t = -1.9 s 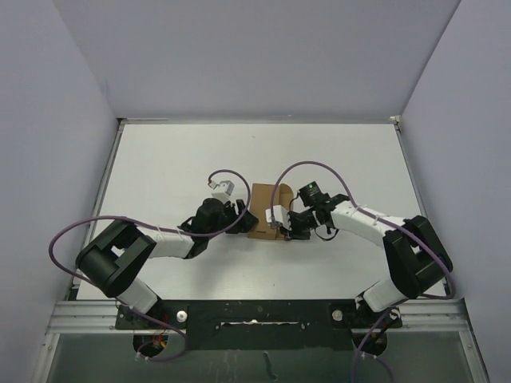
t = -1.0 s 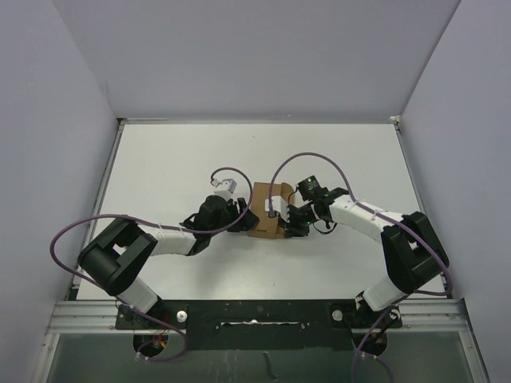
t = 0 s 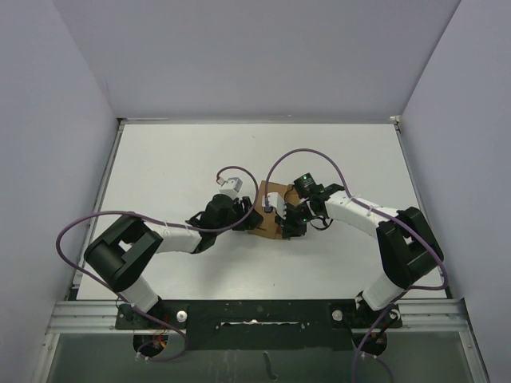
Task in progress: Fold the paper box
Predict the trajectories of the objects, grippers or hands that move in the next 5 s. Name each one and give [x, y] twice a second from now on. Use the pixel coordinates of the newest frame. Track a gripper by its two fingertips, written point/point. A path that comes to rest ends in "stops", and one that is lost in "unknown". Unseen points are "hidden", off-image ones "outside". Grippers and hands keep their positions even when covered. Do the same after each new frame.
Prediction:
robot's left gripper: [251, 218]/[262, 218] [253, 217]/[264, 217] [255, 217]/[265, 217] [254, 217]/[266, 217] [245, 213]/[258, 213] [238, 230]/[248, 230] [245, 238]/[254, 237] [240, 226]/[250, 225] [244, 196]/[254, 196] [229, 182]/[239, 182] [243, 213]/[252, 216]
robot's right gripper: [282, 236]/[283, 235] [282, 237]/[283, 236] [280, 237]/[281, 235] [282, 237]/[282, 234] [294, 225]/[295, 217] [306, 175]/[308, 172] [291, 184]/[292, 183] [298, 197]/[298, 195] [304, 230]/[304, 229] [304, 228]/[303, 224] [303, 211]/[305, 201]

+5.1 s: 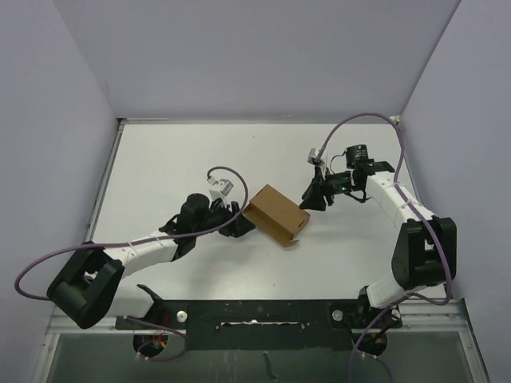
robot's left gripper: [246, 222]/[255, 225] [261, 216]/[269, 216] [269, 213]/[279, 213] [268, 210]/[278, 211] [273, 239]/[278, 249] [282, 246]/[285, 257] [288, 241]/[292, 249] [287, 243]/[289, 248] [287, 243]/[288, 245] stops
robot's right gripper: [300, 206]/[302, 198] [310, 203]/[311, 202] [308, 216]/[309, 215] [309, 216]/[310, 215] [305, 208]/[308, 202] [303, 208]/[306, 204] [303, 209]/[305, 205] [302, 209]/[305, 205] [301, 210]/[304, 207] [299, 215]/[302, 212] [299, 216]/[302, 215]

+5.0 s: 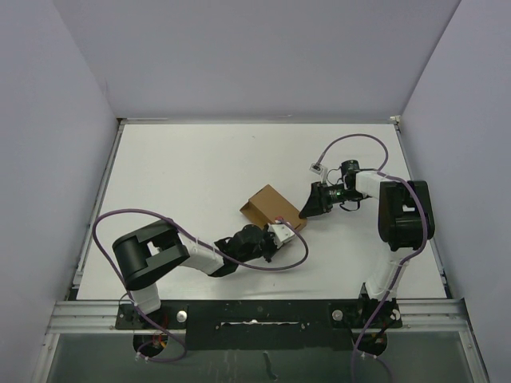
robot's left gripper: [287, 241]/[287, 242] [284, 241]/[285, 242] [281, 240]/[281, 241] [279, 239]/[280, 240] [278, 239]/[279, 240] [278, 239]/[278, 240] [277, 239]/[278, 240] [275, 239]/[276, 240] [277, 238]/[278, 239] [279, 237]/[280, 238] [282, 234]/[283, 235]

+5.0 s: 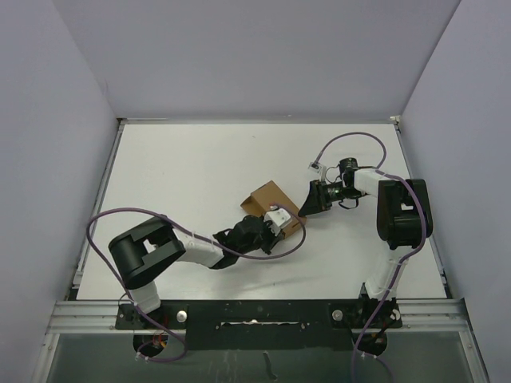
robot's left gripper: [282, 234]/[283, 235] [277, 232]/[281, 237] [258, 219]/[273, 224] [228, 218]/[245, 209] [235, 210]/[249, 197] [239, 206]/[250, 194] [244, 203]/[250, 197] [247, 199]/[252, 194] [243, 206]/[253, 196] [243, 212]/[252, 202] [245, 210]/[253, 202]

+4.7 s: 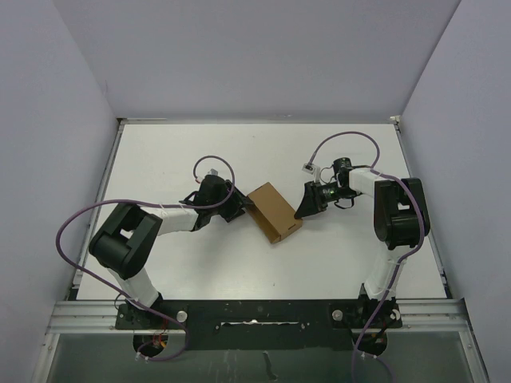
robot's left gripper: [244, 211]/[252, 203] [246, 211]/[255, 202] [249, 207]/[254, 202] [249, 209]/[254, 203] [240, 217]/[251, 211] [255, 238]/[263, 244] [264, 249]/[266, 252] [267, 244]/[268, 246] stops
robot's right gripper: [295, 217]/[297, 216] [295, 217]/[297, 216] [295, 217]/[297, 216] [294, 218]/[297, 216] [294, 216]/[297, 213] [302, 214]/[303, 205] [306, 231]/[303, 218] [306, 224]/[305, 219] [300, 225]/[299, 222] [296, 227]/[295, 225] [293, 228]/[292, 226]

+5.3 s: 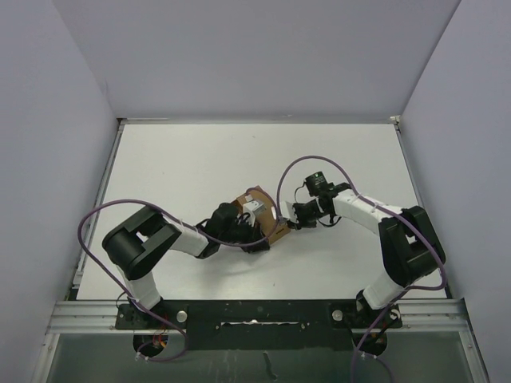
brown cardboard box: [261, 215] [262, 215] [268, 209] [268, 209] [268, 209] [267, 210] [265, 213] [265, 219] [265, 224] stops
robot's left gripper: [270, 246]/[270, 246] [273, 244]/[274, 245] [254, 230]/[260, 234] [232, 194]/[243, 192] [232, 196]/[244, 190] [239, 197]/[250, 191] [245, 193]/[250, 190] [249, 191]/[253, 189] [252, 199]/[257, 198] [244, 197]/[249, 196] [245, 201]/[246, 200]
robot's right gripper: [291, 228]/[290, 226] [293, 226]/[292, 223] [306, 219]/[306, 212] [291, 185]/[291, 183] [279, 193]/[279, 191] [277, 194]/[277, 192] [276, 201]/[276, 200] [277, 202]/[277, 201] [284, 210]/[284, 206] [289, 208]/[289, 203] [285, 209]/[285, 207]

